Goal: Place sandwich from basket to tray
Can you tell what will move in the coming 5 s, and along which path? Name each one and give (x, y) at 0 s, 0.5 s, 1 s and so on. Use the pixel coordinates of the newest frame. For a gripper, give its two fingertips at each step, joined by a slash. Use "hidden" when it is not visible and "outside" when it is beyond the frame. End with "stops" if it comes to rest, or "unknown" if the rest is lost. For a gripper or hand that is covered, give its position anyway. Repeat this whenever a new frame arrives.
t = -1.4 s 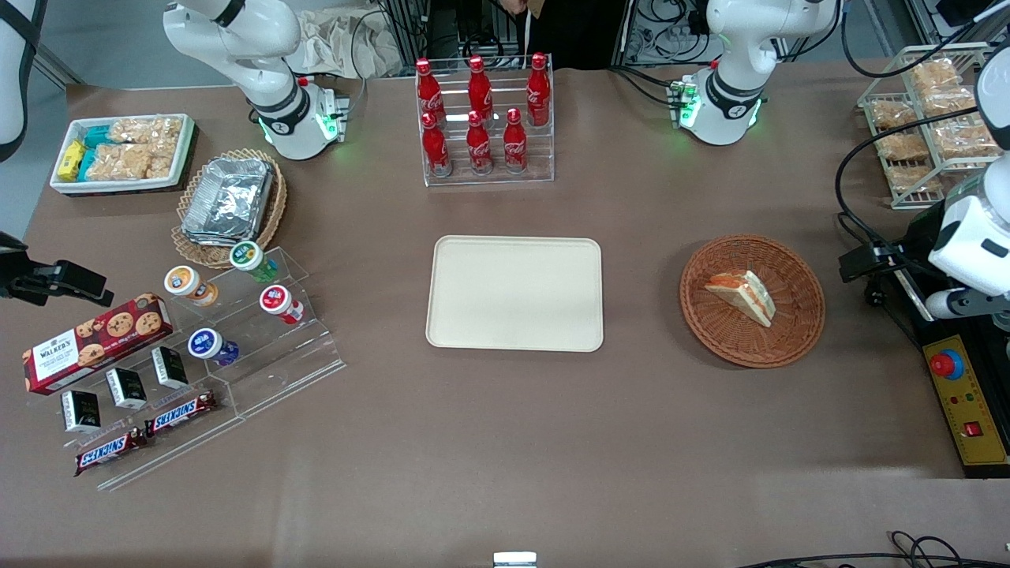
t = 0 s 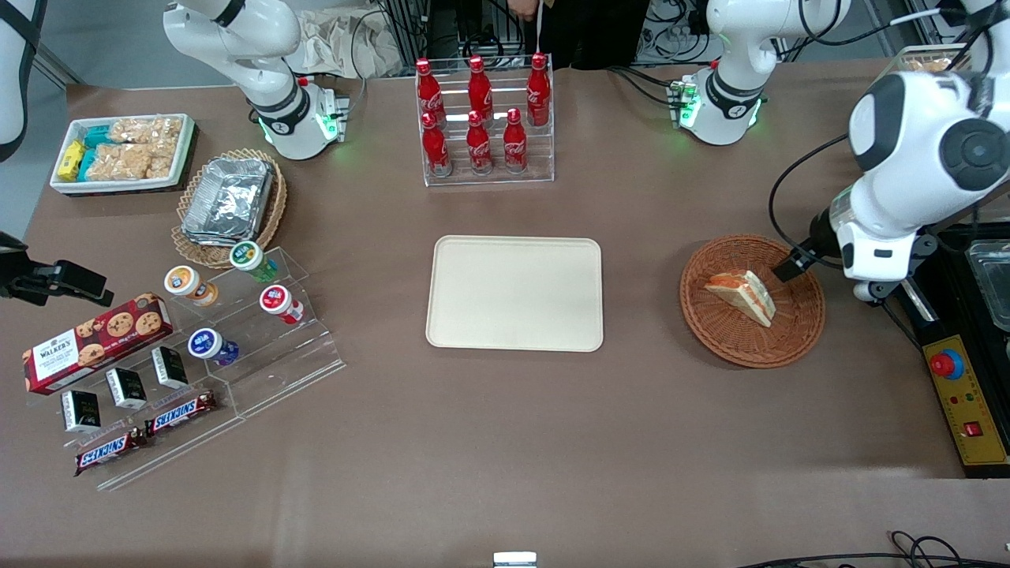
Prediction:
triangular sandwich: (743, 295) (743, 295) (743, 295) (744, 295) (747, 298) (757, 283) (753, 265) hidden hidden hidden (581, 306)
gripper: (778, 274)/(813, 242) (754, 304)/(775, 266) (747, 308)/(765, 272) (740, 301)/(754, 267) (744, 296)/(748, 285) (760, 279)/(767, 269) (760, 248)/(768, 242) (639, 255)/(648, 253) (581, 278)/(588, 277) (574, 288)/(590, 288) (590, 305)/(635, 301)

